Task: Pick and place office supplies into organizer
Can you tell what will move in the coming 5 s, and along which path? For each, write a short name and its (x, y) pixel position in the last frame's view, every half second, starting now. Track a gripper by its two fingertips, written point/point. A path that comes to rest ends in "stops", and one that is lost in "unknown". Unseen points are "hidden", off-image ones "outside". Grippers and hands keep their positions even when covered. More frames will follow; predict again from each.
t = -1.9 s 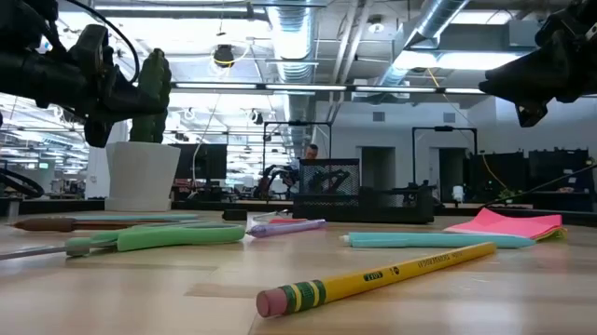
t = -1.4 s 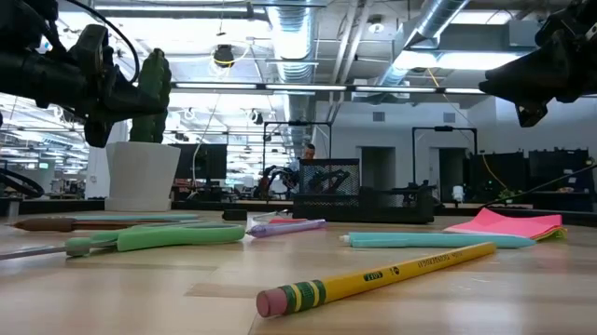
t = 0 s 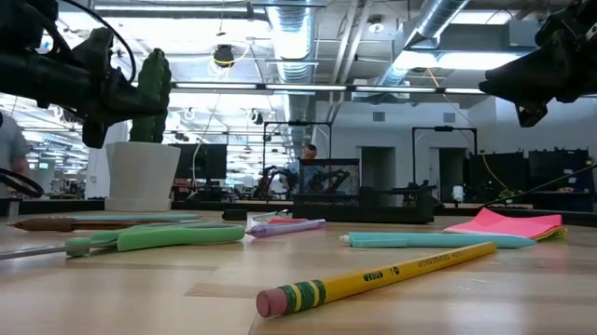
green-handled scissors: (135, 239) (135, 239) (135, 239) (135, 239) (135, 239) (136, 239) (138, 239) (138, 237) (152, 210) (240, 140) (248, 181)
robot's left gripper: (166, 110)/(166, 110) (171, 64)/(171, 64) outside (198, 30)/(198, 27) (191, 152)/(182, 142) (208, 179)/(197, 176) (203, 213)/(192, 213) (200, 234)/(190, 235) (201, 238)/(200, 238) (297, 68)/(297, 68) (317, 38)/(317, 38)
robot's right gripper: (483, 80)/(478, 89) (483, 80)/(478, 89) (481, 79)/(477, 89) outside/(485, 11) outside outside outside outside outside outside outside

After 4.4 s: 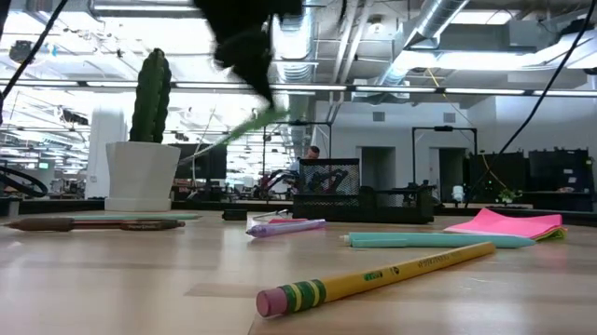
green-handled scissors: (239, 131) (247, 173) (255, 215) (255, 215) (255, 215) (255, 215) (255, 215) (255, 215) (255, 216) (261, 176) (297, 78)
robot's left gripper: (283, 105)/(283, 105) (317, 33)/(317, 33) (303, 79)/(303, 79) (247, 85)/(247, 85) (266, 111)/(267, 110) (267, 173)/(277, 171) (265, 199)/(275, 199) (264, 208)/(275, 208) (272, 215)/(276, 215) (276, 197)/(276, 197) (319, 38)/(319, 37)

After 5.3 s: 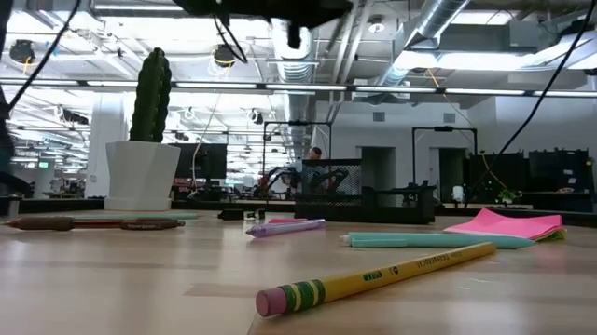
green-handled scissors: (339, 24) (360, 94) (358, 145) (357, 158) (362, 148) (362, 152) stops
robot's left gripper: (352, 9)/(353, 9) (379, 67)/(380, 67) (381, 131)/(382, 130) (380, 142)/(383, 141) (377, 111)/(380, 109) (350, 148)/(352, 147) (311, 55)/(313, 52) (152, 67)/(151, 62) (25, 136)/(6, 125) (13, 100)/(9, 91) (11, 185)/(16, 179)

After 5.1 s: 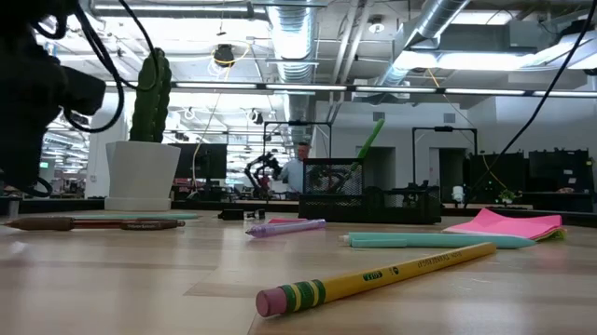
teal pen: (121, 218) (121, 218) (121, 218) (121, 218) (135, 211) (187, 164) (239, 78) (288, 94) (307, 112) (308, 123) (305, 142)
black binder clip: (232, 215) (232, 215) (232, 215) (232, 215) (235, 215) (248, 216) stops
robot's left gripper: (22, 189)/(25, 184) (18, 222)/(17, 224) (36, 223)/(38, 224) (40, 225)/(41, 226) (49, 225)/(49, 225) (115, 162)/(115, 162) (196, 44)/(196, 44) (252, 55)/(252, 55) (266, 83)/(266, 83) (266, 86)/(266, 86) (269, 98)/(269, 98)

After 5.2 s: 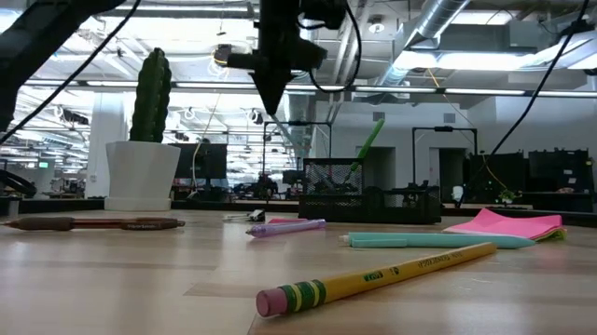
teal pen: (303, 154) (312, 162) (316, 168) stops
robot's left gripper: (271, 114)/(271, 114) (287, 115)/(285, 115) (282, 101)/(275, 103) (255, 6)/outside (146, 28)/(149, 19) (75, 133)/(67, 126) (158, 156)/(158, 148) (171, 214)/(170, 210) (184, 218)/(184, 217) (186, 216)/(185, 215) (180, 233)/(177, 234)

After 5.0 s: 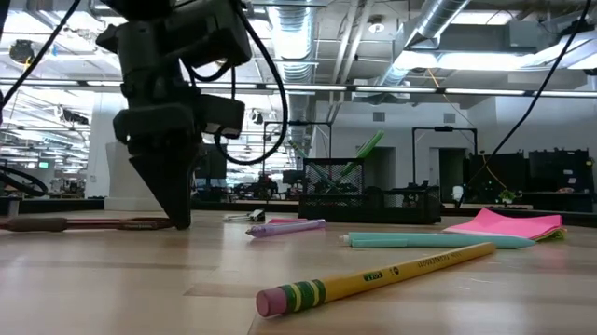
brown pen: (90, 224) (90, 224) (90, 224) (91, 225) (142, 180) (214, 126) (289, 93) (296, 138) (307, 156) (315, 168) (321, 174)
robot's left gripper: (180, 233)/(177, 234) (173, 236)/(170, 238) (90, 188)/(76, 187) (27, 234)/(2, 241) (17, 241)/(14, 242) (193, 91)/(192, 92) (267, 85)/(266, 86) (272, 119)/(271, 119) (281, 130)/(280, 130) (298, 138)/(292, 142) (303, 133)/(291, 141)

